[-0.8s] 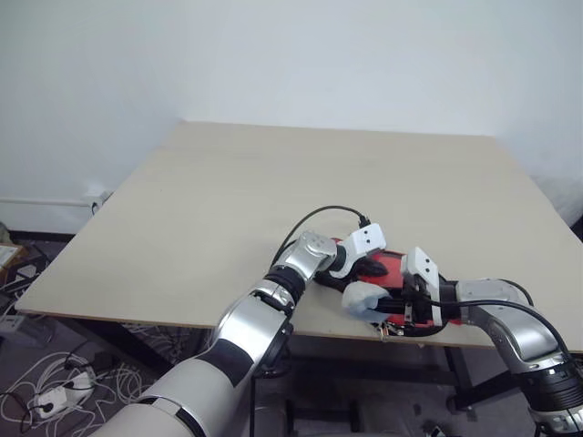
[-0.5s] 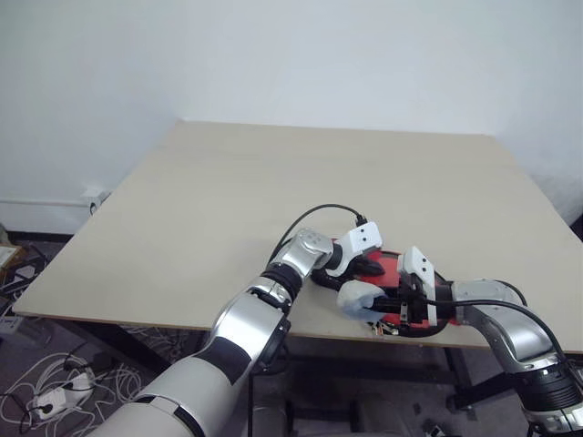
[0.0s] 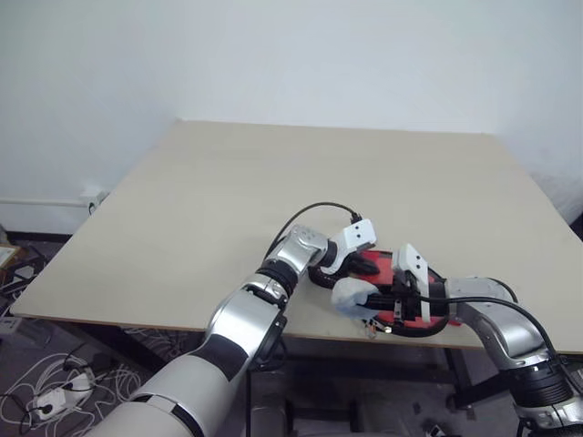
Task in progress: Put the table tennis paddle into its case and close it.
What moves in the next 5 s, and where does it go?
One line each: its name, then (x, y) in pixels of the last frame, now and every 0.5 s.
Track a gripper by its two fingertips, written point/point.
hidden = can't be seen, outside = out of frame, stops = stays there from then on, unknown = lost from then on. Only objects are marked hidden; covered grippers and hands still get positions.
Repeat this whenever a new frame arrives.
blue and white plush zipper charm: (355, 298) (348, 295) (349, 296) (348, 292) (342, 302) (338, 317) (339, 316) (339, 315) (341, 316) (343, 315) (346, 314)
left gripper: (379, 271)/(380, 268) (372, 269)/(373, 265) (377, 271)/(378, 268) (382, 268)/(383, 264) (371, 250)/(371, 246) (347, 256)/(350, 252) (327, 299)/(335, 277) (324, 326)/(338, 290) (334, 330)/(352, 291) (338, 324)/(355, 292) (340, 314)/(353, 292)
right gripper: (355, 303)/(357, 299) (347, 300)/(350, 295) (334, 302)/(346, 278) (324, 300)/(343, 266) (324, 301)/(342, 269) (328, 306)/(342, 273) (329, 305)/(342, 273) (330, 303)/(343, 272) (330, 303)/(343, 272) (331, 302)/(344, 271) (359, 292)/(373, 262)

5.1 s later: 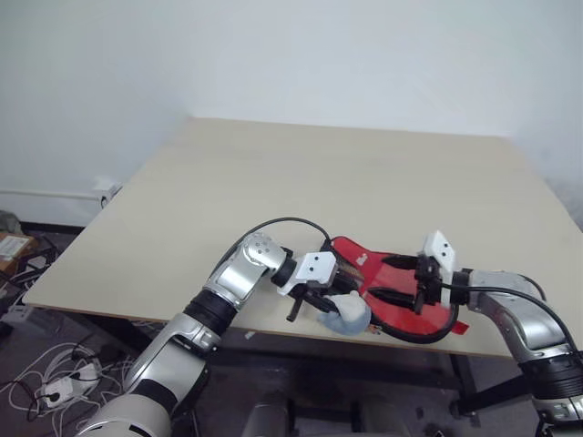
red and black paddle case: (392, 292) (391, 291) (389, 290) (387, 289) (386, 287) (380, 281) (369, 269) stops
blue and white plush zipper charm: (346, 313) (346, 313) (343, 308) (318, 288) (300, 269) (280, 248) (268, 240) stops
left gripper: (340, 311)/(353, 291) (340, 311)/(353, 291) (335, 307)/(347, 288) (311, 289)/(319, 275) (293, 268)/(300, 257) (276, 248)/(281, 238) (267, 241)/(270, 230) (269, 243)/(270, 225) (276, 242)/(271, 214) (277, 230)/(265, 202) (281, 206)/(261, 183)
right gripper: (366, 290)/(381, 259) (390, 290)/(398, 275) (393, 285)/(394, 281) (391, 284)/(392, 280) (390, 283)/(391, 280) (393, 285)/(394, 282) (394, 287)/(395, 284) (393, 287)/(394, 284) (392, 287)/(393, 284) (392, 280)/(393, 277) (392, 264)/(394, 261)

